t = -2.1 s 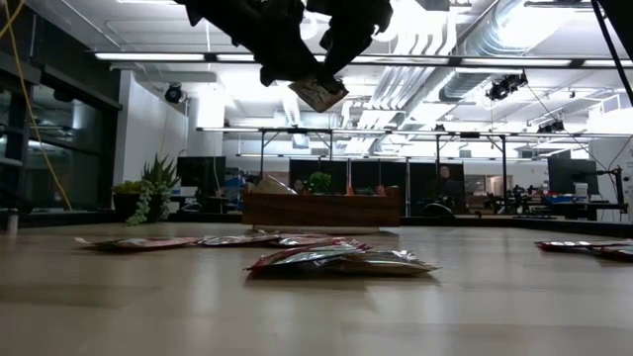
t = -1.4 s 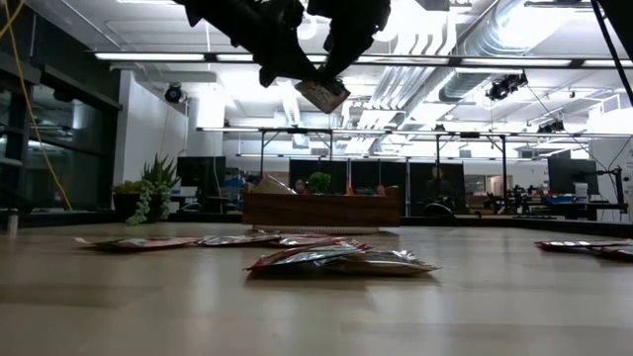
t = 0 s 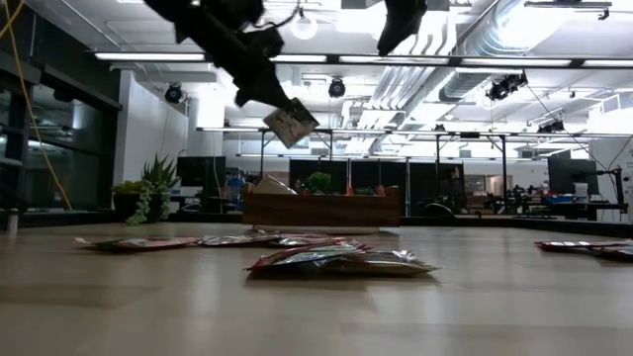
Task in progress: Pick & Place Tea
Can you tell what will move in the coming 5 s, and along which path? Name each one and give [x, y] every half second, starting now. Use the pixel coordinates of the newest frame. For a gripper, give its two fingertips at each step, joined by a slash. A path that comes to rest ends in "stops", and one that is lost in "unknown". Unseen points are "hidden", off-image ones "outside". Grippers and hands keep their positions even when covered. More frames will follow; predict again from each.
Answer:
beige tea packet: [291, 123] [285, 132] [282, 168] [277, 184] [276, 188] [277, 192] [276, 197] stops
robot's left gripper: [291, 105]/[291, 105] [282, 120]/[282, 120] [281, 158]/[281, 158] [272, 172]/[272, 172] [277, 167]/[277, 167] [277, 177]/[277, 177] [277, 177]/[281, 175] [275, 159]/[284, 155] [260, 96]/[269, 90] [233, 82]/[241, 74] [232, 74]/[237, 64]
robot's right gripper: [379, 50]/[380, 57] [381, 53]/[382, 60] [379, 51]/[380, 58] [379, 51]/[380, 58] [376, 50]/[377, 57] [376, 49]/[377, 57] [375, 49]/[376, 56] [375, 47]/[376, 55] [372, 25]/[369, 40] [368, 31]/[362, 49] [387, 44]/[380, 66]

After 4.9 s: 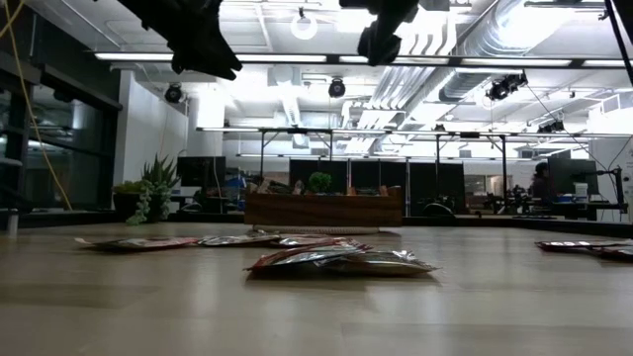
robot's left gripper: [235, 77]/[240, 68] [234, 64]/[236, 53] [247, 58]/[248, 42] [258, 61]/[262, 43] [258, 62]/[261, 47] [259, 62]/[261, 48] [259, 59]/[260, 44] [259, 59]/[260, 44] [259, 56]/[258, 39] stops
robot's right gripper: [378, 42]/[371, 63] [423, 65]/[422, 92] [487, 112]/[494, 135] [568, 174]/[593, 188] [611, 175]/outside [631, 212]/outside outside [599, 174]/outside [575, 141]/[604, 164] [538, 126]/[560, 162] [606, 161]/outside

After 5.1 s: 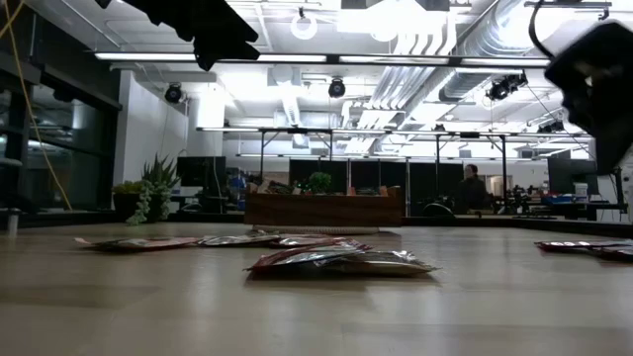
red tea packet: [580, 246] [580, 246] [572, 246] [563, 246] [556, 247] [552, 246] [542, 216] [503, 139] [441, 103] [385, 126] [338, 144]
robot's right gripper: [612, 177]/outside outside [619, 246]/outside [568, 235]/[610, 252] [563, 245]/[593, 259] [584, 255]/[584, 255] [554, 206]/[554, 206] [501, 102]/[501, 102] [442, 85]/[442, 85] [377, 98]/[377, 98] [337, 126]/[337, 126]

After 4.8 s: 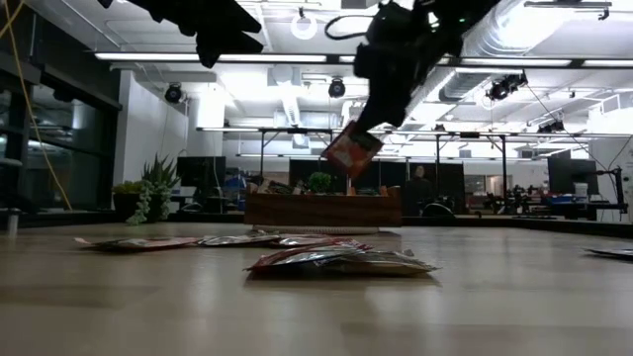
red tea packet: [352, 150] [330, 147] [329, 162] [326, 182] [324, 192] hidden hidden hidden hidden hidden hidden
robot's right gripper: [354, 129]/[354, 129] [328, 124]/[328, 124] [326, 141]/[326, 141] [321, 166]/[321, 166] [316, 171]/[316, 171] [323, 173]/[321, 174] [338, 132]/[338, 136] [417, 65]/[409, 82] [524, 98]/[509, 121] [572, 181]/[543, 199] [601, 215]/[561, 225]

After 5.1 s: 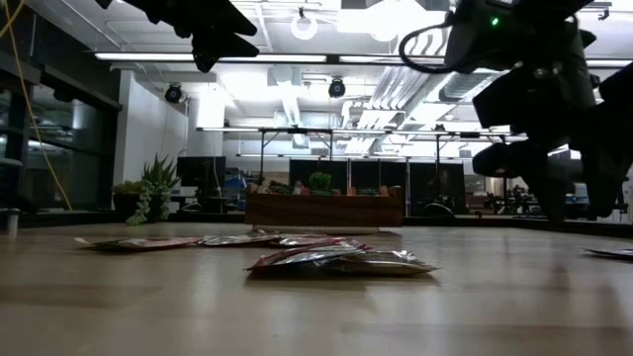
orange-red tea packet: [621, 253] [621, 253] [621, 253] [621, 253] [621, 253] [619, 253] [616, 253] [549, 216] [465, 169] [382, 123] [355, 117]
robot's left gripper: [257, 52]/[255, 32] [256, 54]/[254, 35] [254, 57]/[252, 37] [252, 60]/[250, 41] [252, 60]/[250, 41] [252, 60]/[249, 40] [246, 68]/[243, 49] stops
robot's right gripper: [602, 217]/[560, 226] [611, 228]/[566, 229] [604, 230]/[560, 228] [599, 231]/[558, 227] [598, 231]/[558, 227] [629, 273]/[585, 264] [631, 285]/[593, 277] [614, 282]/[613, 282] [506, 213]/[506, 213] [365, 127]/[365, 127] [315, 130]/[315, 130]

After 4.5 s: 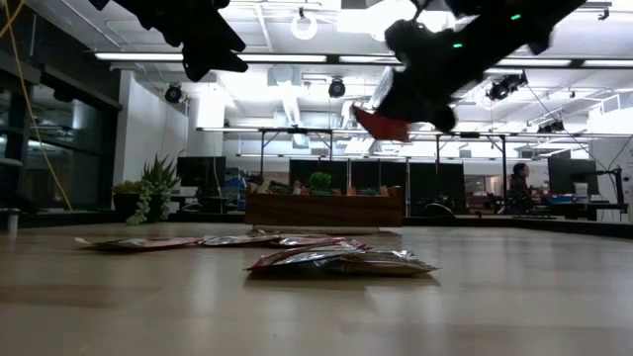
orange-red tea packet: [382, 123] [355, 117] [327, 112] [321, 86] [322, 68] [321, 67] [320, 67] [320, 69] [320, 74] [318, 100] [316, 137]
robot's left gripper: [246, 68]/[243, 49] [246, 68]/[243, 49] [255, 67]/[259, 51] [283, 55]/[290, 39] [293, 51]/[303, 35] [302, 56]/[313, 40] [302, 60]/[313, 46] [306, 58]/[306, 58] [306, 60]/[306, 60] [302, 87]/[302, 87] [307, 112]/[307, 112]
robot's right gripper: [365, 127]/[365, 127] [315, 130]/[315, 130] [301, 117]/[301, 117] [314, 76]/[314, 76] [313, 56]/[313, 56] [310, 54]/[310, 54] [309, 53]/[309, 53] [309, 53]/[309, 53] [304, 46]/[309, 47] outside outside

